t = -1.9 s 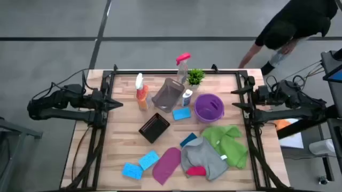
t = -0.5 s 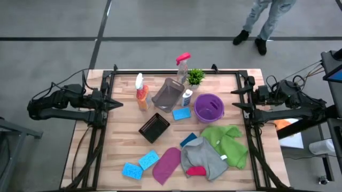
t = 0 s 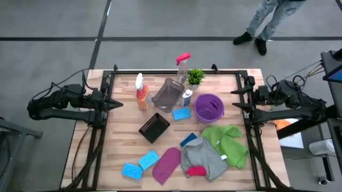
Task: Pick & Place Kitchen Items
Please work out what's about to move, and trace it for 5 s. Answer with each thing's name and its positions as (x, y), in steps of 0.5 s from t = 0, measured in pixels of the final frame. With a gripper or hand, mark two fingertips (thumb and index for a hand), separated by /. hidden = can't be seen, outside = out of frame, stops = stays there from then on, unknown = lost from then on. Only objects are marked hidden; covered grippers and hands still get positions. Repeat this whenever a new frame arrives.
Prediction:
hand on the right: outside outside outside outside outside outside outside (215, 189)/(210, 173) (215, 185)/(211, 167) (214, 183)/(206, 165) (215, 185)/(208, 168)
robot's left gripper: (124, 104)/(124, 104) (124, 104)/(124, 104) (124, 103)/(124, 103) (128, 100)/(128, 101) (133, 94)/(135, 105) (134, 92)/(137, 104) (140, 94)/(142, 106) stops
robot's right gripper: (230, 103)/(229, 94) (230, 103)/(229, 94) (230, 102)/(229, 92) (212, 107)/(211, 98) (196, 112)/(197, 100) (185, 103)/(184, 90) (186, 73)/(186, 61) (184, 60)/(184, 48) (185, 60)/(184, 48) (183, 63)/(182, 52) (184, 63)/(184, 55)

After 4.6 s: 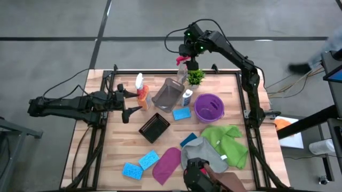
clear spray bottle with pink trigger: (183, 69) (183, 67) (183, 65) (183, 62) (180, 68) (177, 75) (175, 80) (176, 81) (176, 82) stops
hand on the right: (213, 183)/(205, 164) (216, 185)/(209, 169) (218, 187)/(212, 173) (220, 189)/(216, 178) outside outside outside outside outside outside outside
robot's right gripper: (183, 64)/(183, 53) (185, 62)/(184, 56) (186, 60)/(186, 56) (189, 53)/(189, 49) (185, 59)/(185, 54) (181, 68)/(181, 64) (181, 70)/(183, 66) (181, 70)/(184, 67) (179, 73)/(183, 67) (176, 72)/(180, 65) (174, 71)/(178, 64)

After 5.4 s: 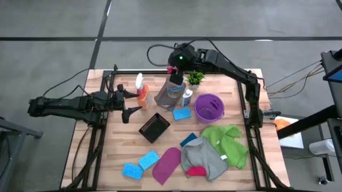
robot's left gripper: (140, 95)/(142, 107) (140, 95)/(142, 107) (140, 95)/(142, 107) (140, 95)/(142, 107) (140, 95)/(142, 107) (136, 87)/(141, 97) (127, 79)/(134, 87) (128, 78)/(137, 85) (123, 76)/(131, 84) (122, 75)/(132, 82) (131, 76)/(140, 82)
robot's right gripper: (171, 69)/(174, 61) (167, 90)/(167, 90) (167, 101)/(167, 101) (167, 98)/(167, 98) (167, 90)/(167, 90) (166, 82)/(166, 82) (161, 84)/(162, 75) (143, 87)/(143, 73) (137, 92)/(135, 76) (152, 101)/(153, 86) (175, 107)/(176, 93)

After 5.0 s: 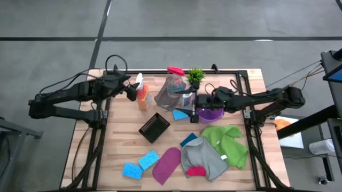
clear spray bottle with pink trigger: (175, 83) (175, 83) (175, 83) (175, 83) (175, 83) (175, 83) (176, 80) (176, 77) (176, 75) (175, 73) (174, 71)
orange spray bottle with white trigger: (142, 94) (142, 94) (142, 93) (143, 87) (144, 82) (147, 79) (157, 83) (167, 88) (169, 89) stops
translucent gray plastic bin: (170, 94) (170, 94) (170, 94) (170, 94) (170, 94) (170, 94) (170, 94) (170, 93) (170, 91) (170, 89) (170, 86)
robot's left gripper: (131, 76)/(140, 82) (132, 77)/(141, 84) (135, 78)/(144, 84) (136, 79)/(142, 82) (140, 79)/(142, 82) (141, 68)/(142, 72) (154, 78)/(153, 82) (164, 85)/(163, 89) (167, 87)/(166, 91) (170, 84)/(168, 89) (169, 75)/(167, 87)
robot's right gripper: (175, 107)/(176, 93) (181, 111)/(182, 97) (181, 112)/(181, 99) stops

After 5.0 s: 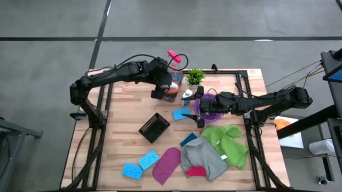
orange spray bottle with white trigger: (170, 86) (171, 86) (171, 86) (170, 86) (169, 85) (167, 84) (166, 85) (166, 85) (167, 83) (167, 80) (168, 79)
robot's left gripper: (169, 75)/(167, 87) (167, 66)/(167, 79) (160, 66)/(162, 81) (148, 76)/(152, 89) (144, 82)/(147, 94) (144, 83)/(148, 95) (144, 85)/(148, 97) (150, 89)/(153, 100) (154, 87)/(159, 97) (153, 87)/(159, 96) (156, 89)/(160, 99)
robot's right gripper: (181, 114)/(181, 100) (181, 114)/(181, 100) (180, 111)/(181, 98) (168, 100)/(171, 91) (163, 90)/(163, 89) (162, 87)/(162, 87) (160, 105)/(160, 104) (168, 91)/(168, 91) (167, 86)/(167, 86) (169, 79)/(169, 79) (169, 78)/(169, 78)

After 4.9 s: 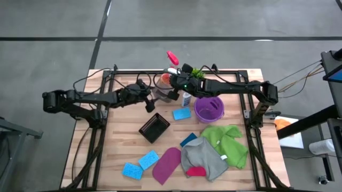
robot's left gripper: (155, 88)/(160, 98) (155, 89)/(159, 100) (154, 93)/(157, 105) stops
robot's right gripper: (170, 77)/(170, 77) (161, 91)/(161, 91) (177, 96)/(177, 89) (189, 99)/(186, 88) (188, 99)/(185, 90) (188, 97)/(186, 92) (190, 98)/(188, 91) (189, 98)/(187, 91) (188, 96)/(188, 93) (190, 97)/(189, 94) (186, 97)/(185, 94)

